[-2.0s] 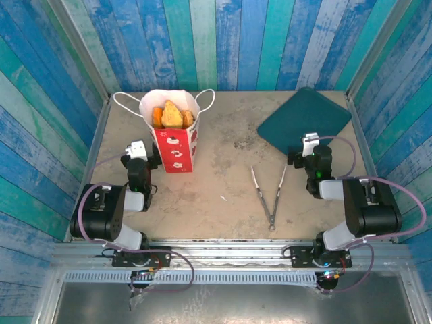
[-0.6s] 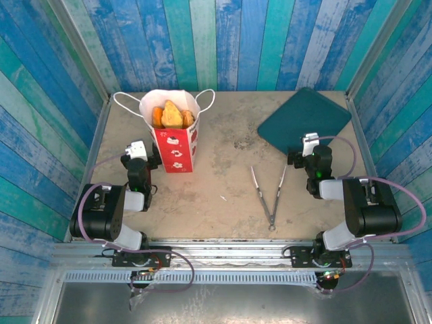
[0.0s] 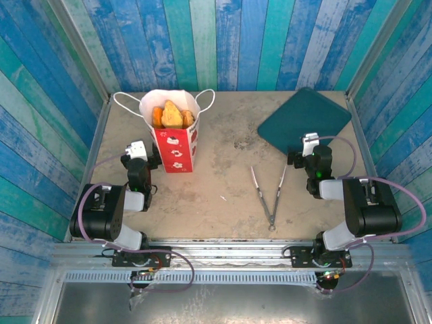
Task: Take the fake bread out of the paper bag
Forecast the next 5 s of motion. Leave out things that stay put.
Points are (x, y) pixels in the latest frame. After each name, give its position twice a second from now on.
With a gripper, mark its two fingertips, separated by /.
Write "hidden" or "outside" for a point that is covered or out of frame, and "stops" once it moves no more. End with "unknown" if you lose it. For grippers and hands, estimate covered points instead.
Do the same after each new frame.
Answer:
teal tray: (304, 126) (304, 126) (304, 126) (304, 126) (304, 126) (304, 126) (304, 126) (304, 126) (304, 126) (297, 129) (281, 136)
metal tongs with white tips: (269, 197) (269, 197) (269, 197) (269, 197) (271, 197) (276, 198) (280, 198) stops
robot's left gripper: (130, 149)/(152, 145) (128, 151)/(150, 146) (108, 151)/(130, 138) (114, 165)/(130, 148) (122, 162)/(140, 148) (120, 164)/(138, 150) (117, 164)/(137, 151) (116, 164)/(136, 151) (112, 162)/(133, 148) stops
robot's right gripper: (289, 148)/(312, 144) (293, 135)/(317, 133) (283, 143)/(303, 145) (271, 176)/(289, 177) (268, 198)/(285, 200) (290, 201)/(300, 205) (289, 172)/(304, 174) (272, 146)/(284, 143) (275, 153)/(283, 150) (258, 143)/(260, 143) (234, 138)/(234, 138)

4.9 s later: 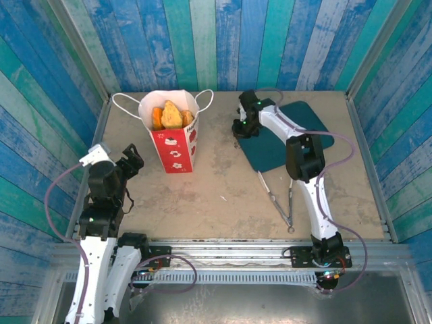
teal tray: (283, 136) (268, 136) (260, 136) (260, 136) (260, 136) (252, 136) (252, 139) stops
robot's left gripper: (112, 159)/(133, 146) (114, 159)/(133, 145) (113, 159)/(133, 145) (121, 155)/(142, 145) (149, 166)/(167, 161) (167, 169)/(184, 168) (156, 159)/(176, 159) (136, 148)/(159, 145) (118, 135)/(143, 125) (104, 125)/(128, 110) (108, 103)/(122, 89)
robot's right gripper: (237, 138)/(237, 138) (215, 132)/(215, 132) (237, 119)/(245, 120) (308, 125)/(316, 127) (302, 134)/(307, 135) (298, 147)/(298, 147) (296, 152)/(296, 152) (299, 152)/(300, 152) (297, 155)/(299, 155) (277, 116)/(286, 116) (223, 99)/(232, 99)

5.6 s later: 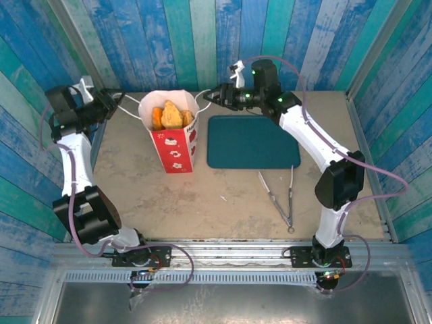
red and white paper bag: (171, 132) (171, 132) (167, 130) (137, 132) (137, 136) (153, 137) (165, 144) (163, 146) stops
golden fake croissant: (171, 117) (171, 117) (167, 116) (136, 118) (134, 124) (153, 126) (188, 142) (186, 143) stops
orange fake bread roll: (158, 119) (158, 119) (153, 117) (121, 115) (119, 122) (140, 119) hidden hidden hidden hidden hidden
striped fake pastry: (186, 121) (186, 121) (183, 120) (151, 125) (149, 129) (162, 133) hidden hidden hidden hidden hidden
robot's left gripper: (120, 99)/(124, 91) (125, 96)/(125, 94) (122, 89)/(122, 89) (101, 78)/(101, 78) (125, 96)/(125, 96) (154, 96)/(154, 96) (169, 105)/(169, 105) (164, 111)/(164, 111) (170, 113)/(170, 113) (184, 121)/(184, 121) (193, 126)/(193, 126)
robot's right gripper: (204, 97)/(212, 100) (199, 98)/(204, 100) (201, 98)/(201, 98) (177, 113)/(177, 113) (186, 134)/(186, 134) (206, 139)/(206, 139) (216, 146)/(216, 146) (212, 149)/(212, 149) (212, 149)/(213, 149) (226, 142)/(233, 144) (281, 146)/(304, 151)

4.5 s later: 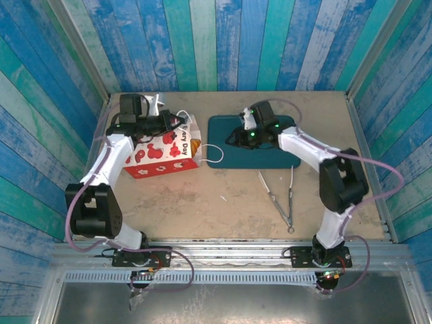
metal tongs with white tips: (281, 198) (281, 198) (281, 198) (281, 198) (278, 199) (275, 199) (275, 198) (275, 198) (274, 198) (274, 198) (276, 190)
robot's left gripper: (184, 121)/(184, 121) (193, 126)/(193, 126) (191, 128)/(191, 128) stops
robot's right gripper: (227, 142)/(233, 143) (282, 147)/(305, 152) (274, 204)/(297, 209) (268, 210)/(290, 209) (264, 208)/(285, 207) (267, 211)/(287, 210) (267, 207)/(286, 205) (267, 209)/(285, 208) (267, 209)/(283, 208) (268, 208)/(282, 208) (275, 203)/(284, 203)

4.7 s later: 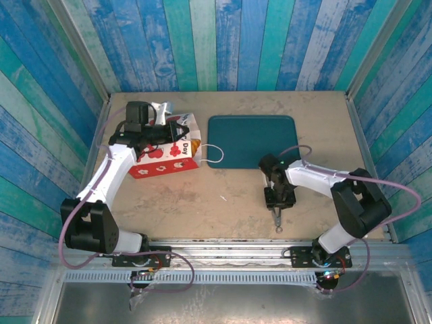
red and white paper bag: (162, 146) (162, 146) (162, 146) (163, 151) (165, 157) (165, 157) (165, 157) (165, 156) (166, 155) stops
metal tongs with white tips: (275, 198) (276, 184) (278, 170) (261, 165) (233, 167) (221, 166) (217, 166) (217, 167) (235, 164) (265, 158) (284, 158)
golden fake croissant: (186, 146) (186, 146) (186, 146) (185, 154) (185, 166) (185, 166) (185, 166) (185, 166) (206, 155) (240, 138) (270, 141)
robot's left gripper: (189, 130)/(189, 130) (188, 130)/(188, 130) (188, 130)/(188, 130) (184, 131)/(184, 131) (179, 131)/(179, 131) (180, 127)/(180, 127) (180, 126)/(180, 126) (181, 126)/(181, 126) (180, 119)/(180, 119) stops
robot's right gripper: (270, 208)/(282, 208) (276, 197)/(285, 197) (278, 180)/(288, 180) (257, 167)/(265, 163) (234, 179)/(239, 173) (228, 176)/(231, 166) (222, 174)/(224, 164) (222, 174)/(224, 166) (228, 174)/(231, 169) (262, 170)/(267, 168) (285, 168)/(291, 170)

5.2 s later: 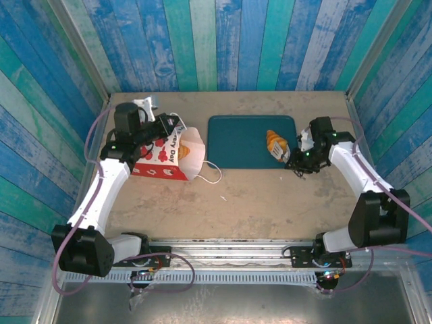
metal tongs with white tips: (288, 158) (288, 157) (287, 155) (287, 152) (287, 149) (285, 150) (284, 148) (288, 136) (289, 131) stops
golden fake croissant: (277, 145) (277, 142) (277, 143) (277, 143) (277, 143) (277, 143) (277, 143) (283, 132) (285, 129) stops
robot's right gripper: (286, 167)/(292, 169) (285, 166)/(293, 168) (286, 164)/(295, 166) (288, 164)/(299, 165) (285, 159)/(297, 157) (286, 161)/(298, 157) (283, 158)/(293, 154) (287, 145)/(296, 143) (287, 140)/(296, 139) stops

